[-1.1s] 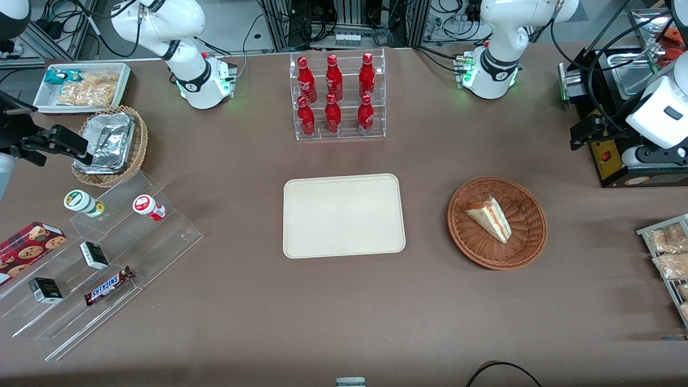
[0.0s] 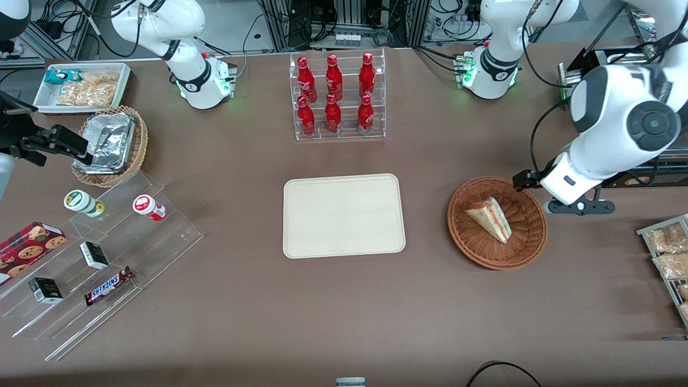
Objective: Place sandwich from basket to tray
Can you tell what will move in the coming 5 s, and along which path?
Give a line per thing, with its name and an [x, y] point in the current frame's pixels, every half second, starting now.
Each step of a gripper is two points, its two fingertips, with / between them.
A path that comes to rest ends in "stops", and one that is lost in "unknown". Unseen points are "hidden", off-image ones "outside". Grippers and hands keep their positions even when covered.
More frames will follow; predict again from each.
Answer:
wrapped triangular sandwich: [489, 219] [489, 219] [489, 219] [489, 219] [489, 219] [490, 219] [484, 219] [450, 222] [406, 225] [365, 219] [346, 213]
gripper: [519, 189]/[555, 188] [504, 203]/[534, 193] [492, 218]/[512, 197] [488, 216]/[506, 193] [483, 219]/[499, 196] [486, 214]/[492, 204] [486, 208]/[489, 205] [450, 202]/[455, 200] [406, 205]/[410, 204] [365, 200]/[369, 199] [344, 198]/[348, 197]

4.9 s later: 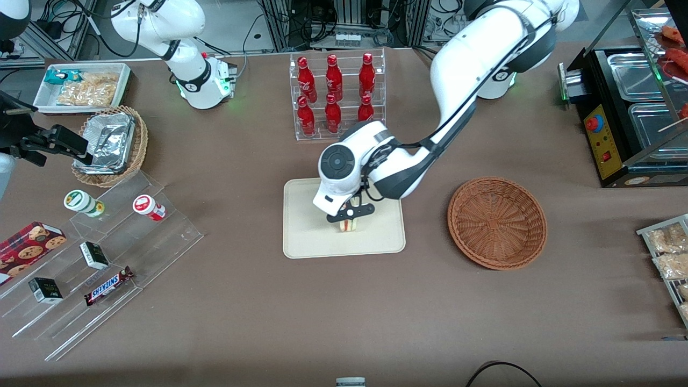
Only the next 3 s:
gripper: [345, 196]/[350, 195] [343, 202]/[348, 200] [328, 206]/[352, 198] [355, 208]/[386, 196] [419, 203]/[451, 189] [467, 187]/[503, 177] [506, 160]/[545, 159]

